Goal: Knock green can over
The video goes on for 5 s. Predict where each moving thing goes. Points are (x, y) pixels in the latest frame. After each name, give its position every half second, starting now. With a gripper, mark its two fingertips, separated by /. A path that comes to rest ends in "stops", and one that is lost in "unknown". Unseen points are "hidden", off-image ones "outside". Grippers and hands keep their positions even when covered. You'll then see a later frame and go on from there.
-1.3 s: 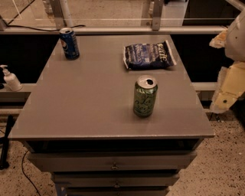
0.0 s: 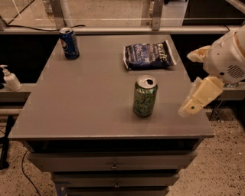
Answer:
green soda can: (145, 96) (145, 96) (145, 96) (141, 94) (129, 91) (106, 93) (97, 98) (97, 98) (99, 95) stops
robot gripper: (180, 114)/(188, 56) (157, 112)/(170, 65) (142, 112)/(157, 72) (127, 105)/(142, 68) (108, 91)/(125, 55) (92, 85)/(110, 48) (88, 85)/(106, 48) (98, 90)/(113, 50) (109, 96)/(121, 54) (121, 103)/(129, 58) (138, 104)/(144, 60)

